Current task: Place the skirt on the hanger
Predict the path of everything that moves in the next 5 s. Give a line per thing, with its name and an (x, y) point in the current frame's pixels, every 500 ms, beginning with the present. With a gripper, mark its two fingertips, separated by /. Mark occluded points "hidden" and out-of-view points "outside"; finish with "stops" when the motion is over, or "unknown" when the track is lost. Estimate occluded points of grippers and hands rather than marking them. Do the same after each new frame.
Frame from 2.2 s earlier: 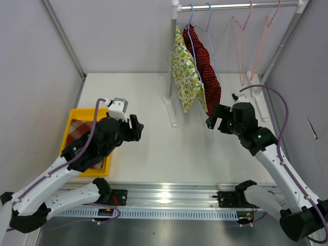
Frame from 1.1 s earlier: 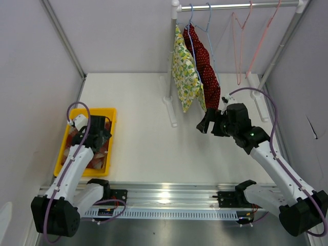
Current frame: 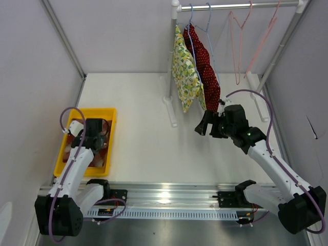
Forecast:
red plaid skirt: (87, 143) (97, 129) (115, 126) (132, 140) (135, 143) (138, 145) (152, 141) (172, 129) (173, 126) (159, 129) (153, 130)
robot's left gripper: (98, 143)/(98, 143) (95, 114)/(95, 114) (131, 99)/(131, 99) (164, 151)/(164, 151) (168, 166)/(168, 166) (166, 171)/(166, 171) (168, 153)/(168, 153) (179, 138)/(187, 141) (171, 150)/(180, 155) (170, 150)/(185, 155) (169, 154)/(185, 154)
robot's right gripper: (196, 129)/(211, 131) (195, 129)/(210, 131) (193, 122)/(208, 124) (181, 133)/(196, 134) (176, 152)/(189, 153) (175, 154)/(177, 154) (184, 138)/(184, 138) (187, 112)/(188, 112) (175, 101)/(176, 101) (153, 100)/(154, 100) (146, 102)/(147, 102)

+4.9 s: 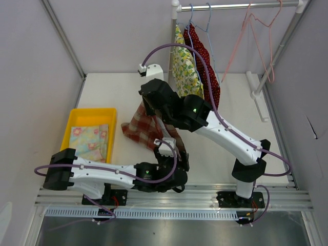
red plaid skirt: (153, 130) (153, 130) (154, 129) (164, 118) (178, 124) (173, 136) (169, 138) (172, 134) (176, 141) (167, 147) (167, 144)
robot's left gripper: (171, 152)/(187, 153) (166, 157)/(179, 158) (176, 161)/(186, 162) (172, 162)/(172, 162) (142, 140)/(142, 140) (125, 123)/(125, 123) (124, 116)/(124, 116) (131, 110)/(131, 110) (136, 119)/(136, 119) (143, 112)/(143, 112) (140, 106)/(140, 106)
robot's right gripper: (146, 101)/(147, 101) (147, 101)/(147, 101) (152, 98)/(152, 98) (174, 86)/(175, 86) (212, 84)/(213, 84) (223, 102)/(224, 102) (220, 108)/(220, 108) (219, 109)/(219, 109) (225, 115)/(226, 115) (208, 114)/(209, 114) (201, 111)/(202, 111)

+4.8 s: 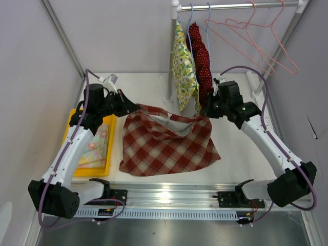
pink wire hanger: (242, 39) (240, 41) (241, 40) (240, 41) (240, 41) (240, 41) (239, 40) (239, 39) (241, 37) (249, 50) (252, 72)
robot's left gripper: (139, 107)/(139, 107) (141, 130)/(141, 130) (136, 141)/(143, 139) (135, 136)/(142, 134) stops
robot's right gripper: (201, 112)/(202, 113) (204, 132)/(205, 132) (201, 143)/(212, 148) (225, 87)/(236, 91) (245, 33)/(258, 34) (239, 32)/(251, 32) (235, 28)/(246, 28) (238, 27)/(239, 27) (239, 26)/(239, 26) (249, 28)/(249, 28) (264, 60)/(264, 60)

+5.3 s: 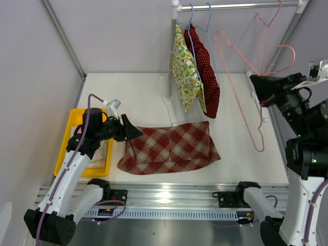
pink wire hanger: (249, 87) (195, 125) (168, 156) (166, 163) (165, 165) (163, 165) (163, 164) (163, 162) (166, 158) (170, 153) (172, 149)
robot's left gripper: (136, 134)/(142, 133) (127, 121)/(134, 122) (138, 140)/(143, 141) (141, 157)/(145, 157) (137, 159)/(143, 158) (136, 160)/(143, 159) (137, 159)/(141, 159) (141, 154)/(141, 154) (142, 149)/(142, 149) (139, 149)/(139, 149) (130, 146)/(130, 146)
robot's right gripper: (252, 74)/(252, 74) (174, 120)/(174, 120) (160, 148)/(160, 148) (160, 156)/(160, 156) (158, 158)/(158, 158) (158, 156)/(158, 156) (158, 155)/(158, 155) (158, 153)/(158, 153) (162, 147)/(162, 147) (167, 144)/(167, 144) (171, 139)/(171, 139)

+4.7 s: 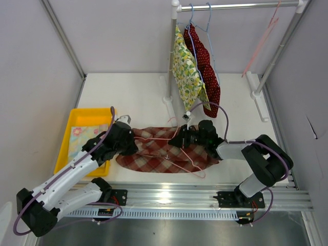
pink wire hanger: (171, 151) (172, 148) (173, 146) (173, 146) (173, 146) (173, 146) (174, 145) (174, 144) (174, 143) (175, 139) (177, 133)
robot's left gripper: (137, 148)/(137, 148) (126, 144)/(126, 144) (126, 143)/(126, 143) (138, 145)/(147, 145) (174, 155)/(183, 159) (188, 159)/(196, 164) (190, 161)/(196, 164) (191, 163)/(191, 163) (189, 164)/(189, 164) (180, 176)/(180, 176) (177, 182)/(177, 182)
robot's right gripper: (169, 142)/(169, 142) (172, 139)/(172, 139) (172, 138)/(172, 138) (172, 137)/(172, 137) (172, 136)/(172, 136) (172, 136)/(172, 136) (174, 135)/(174, 135) (173, 135)/(173, 135) (173, 134)/(173, 134) (173, 129)/(173, 129) (176, 124)/(176, 124)

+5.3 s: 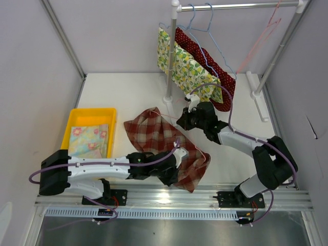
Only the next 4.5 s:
red plaid skirt: (168, 148) (173, 142) (177, 139) (180, 137) (183, 135) (192, 144) (196, 144) (206, 146) (219, 149) (231, 151)
pink wire hanger: (178, 131) (182, 123) (183, 120) (183, 119) (190, 116) (198, 122) (202, 122) (216, 124) (232, 125) (244, 125)
robot's left gripper: (177, 181)/(177, 181) (174, 178)/(174, 178) (175, 177)/(175, 177) (169, 147)/(177, 151) (131, 115)/(140, 113) (145, 101)/(154, 101) (160, 102)/(163, 103) (162, 102)/(162, 102) (165, 94)/(172, 96) (167, 97)/(174, 99)
robot's right gripper: (178, 122)/(178, 122) (182, 111)/(182, 111) (180, 105)/(180, 105) (176, 107)/(176, 107) (183, 104)/(183, 104) (194, 113)/(194, 113) (198, 113)/(198, 113) (208, 113)/(208, 113) (231, 115)/(231, 115) (241, 108)/(241, 108)

